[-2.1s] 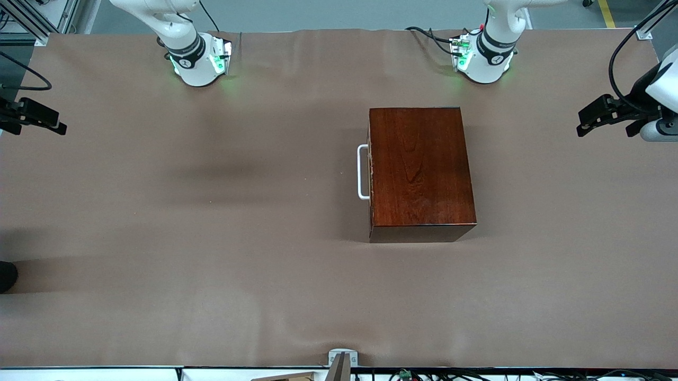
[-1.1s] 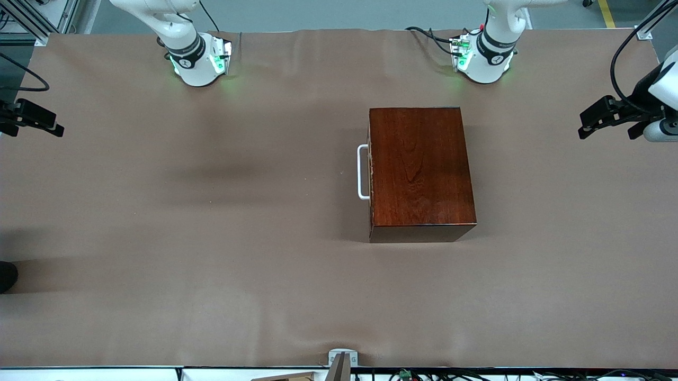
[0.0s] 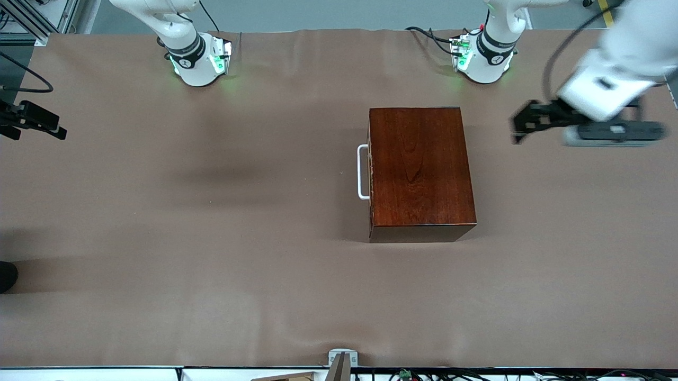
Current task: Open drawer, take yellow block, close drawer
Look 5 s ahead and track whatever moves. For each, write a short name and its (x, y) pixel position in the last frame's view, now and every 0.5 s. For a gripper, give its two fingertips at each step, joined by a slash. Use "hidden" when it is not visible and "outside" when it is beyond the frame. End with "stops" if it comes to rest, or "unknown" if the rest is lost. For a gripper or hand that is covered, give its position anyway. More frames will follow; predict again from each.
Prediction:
wooden drawer with white handle: (411, 173) (411, 173) (411, 173) (411, 173) (411, 173) (411, 173) (411, 173) (410, 173) (404, 173) (388, 173) (383, 173)
robot's left gripper: (521, 141)/(566, 141) (385, 119)/(426, 121) (321, 123)/(358, 126) (322, 140)/(354, 141) (330, 156)/(360, 156) (331, 166)/(361, 166) (331, 170)/(360, 170) (332, 172)/(361, 172) (323, 174)/(352, 174) (308, 176)/(337, 175) (301, 175)/(330, 175)
robot's right gripper: (21, 136)/(64, 136) (23, 137)/(66, 136) (24, 138)/(67, 138) (26, 140)/(68, 139) (31, 143)/(73, 142) (35, 145)/(77, 143) (43, 148)/(84, 146) (52, 155)/(93, 152) (53, 159)/(93, 157) (60, 163)/(99, 160) (80, 168)/(116, 165)

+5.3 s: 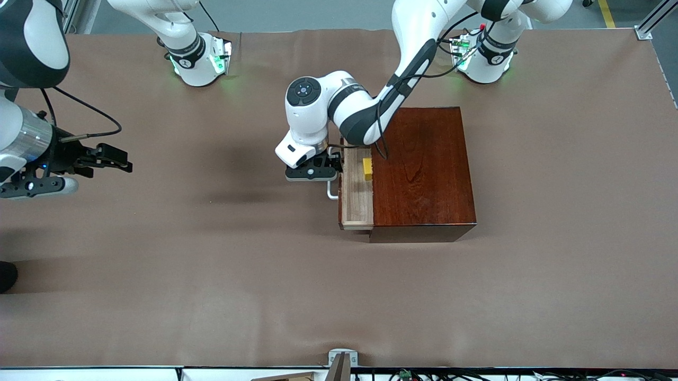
wooden drawer with white handle: (381, 173) (381, 173) (376, 173) (369, 173) (360, 173) (356, 173) stops
yellow block: (372, 168) (372, 168) (367, 168) (361, 167) (353, 167) (348, 167) (344, 167) stops
robot's left gripper: (301, 175)/(330, 175) (301, 173)/(331, 172) (297, 173)/(327, 172) (287, 171)/(317, 171) (280, 170)/(310, 171) (275, 171)/(305, 172) (270, 169)/(300, 171) (262, 158)/(294, 159) (309, 156)/(344, 149) (413, 158)/(452, 151) (508, 148)/(550, 146)
robot's right gripper: (93, 173)/(130, 168) (93, 174)/(130, 170) (93, 174)/(129, 170) (93, 175)/(129, 170) (93, 175)/(129, 170) (94, 175)/(130, 170) (98, 175)/(134, 170) (99, 175)/(135, 170) (113, 175)/(149, 168) (167, 168)/(202, 154) (207, 168)/(236, 144)

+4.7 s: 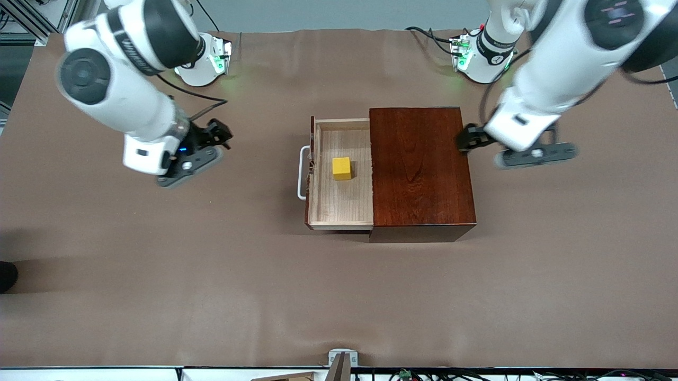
yellow block: (341, 168) (341, 168) (341, 168) (341, 168) (341, 168) (341, 168) (342, 169) (343, 169) (336, 167) (319, 166) (242, 200)
robot's left gripper: (463, 153)/(504, 148) (550, 146)/(593, 147) (560, 138)/(604, 140) (562, 138)/(606, 140) (562, 138)/(606, 140) (562, 138)/(606, 140) (566, 139)/(610, 140) (567, 139)/(610, 140) (565, 140)/(608, 141) (562, 140)/(606, 142) (501, 137)/(544, 146)
robot's right gripper: (194, 165)/(227, 146) (211, 178)/(233, 147) (261, 185)/(270, 151) (334, 168)/(331, 139) (341, 175)/(340, 147) (341, 178)/(340, 150) (342, 183)/(342, 157) (344, 179)/(344, 163) (345, 176)/(344, 159) (320, 175)/(323, 157) (240, 210)/(254, 192)

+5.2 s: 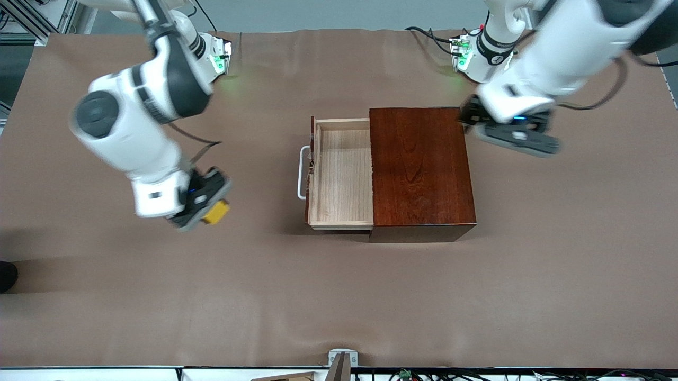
wooden drawer with white handle: (351, 173) (351, 173) (351, 173) (351, 173) (351, 173) (351, 173) (360, 173) (371, 173) (383, 173) (401, 173) (411, 173)
yellow block: (215, 212) (171, 211) (126, 211) (116, 216) (128, 226) (140, 235) (145, 238) stops
robot's left gripper: (464, 131)/(506, 143) (379, 112)/(409, 137) (307, 114)/(315, 147) (286, 138)/(287, 168) (297, 158)/(294, 185) (304, 161)/(301, 188) (309, 160)/(306, 187) (325, 166)/(324, 195) (334, 166)/(333, 195) (354, 167)/(354, 196) (367, 167)/(367, 196)
robot's right gripper: (206, 220)/(222, 204) (137, 229)/(156, 216) (100, 218)/(120, 213) (110, 211)/(128, 210) (123, 221)/(141, 222) (135, 235)/(151, 237) (142, 239)/(158, 240) (143, 239)/(159, 241) (138, 238)/(162, 241) (131, 237)/(158, 240) (113, 225)/(142, 227)

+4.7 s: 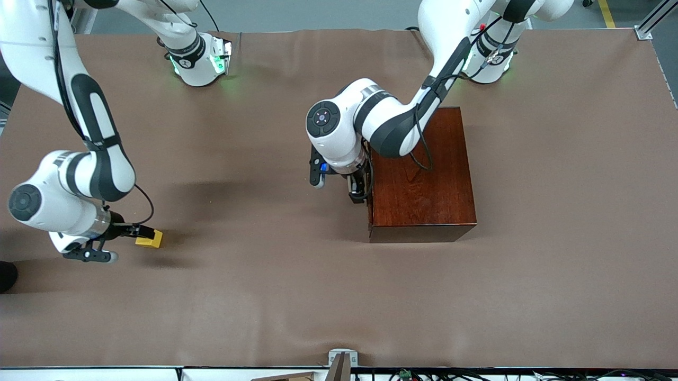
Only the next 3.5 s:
robot's left gripper: (363, 167)/(363, 196) (367, 167)/(367, 196) (345, 173)/(354, 201) (378, 162)/(403, 189) (469, 170)/(512, 192) (520, 158)/(567, 171) (556, 156)/(603, 156) (569, 143)/(614, 142)
robot's right gripper: (123, 233)/(151, 236) (104, 212)/(135, 214) (81, 181)/(117, 181) (59, 146)/(98, 147) (32, 123)/(76, 124) (30, 128)/(76, 129) (28, 135)/(74, 135) (31, 134)/(76, 135)

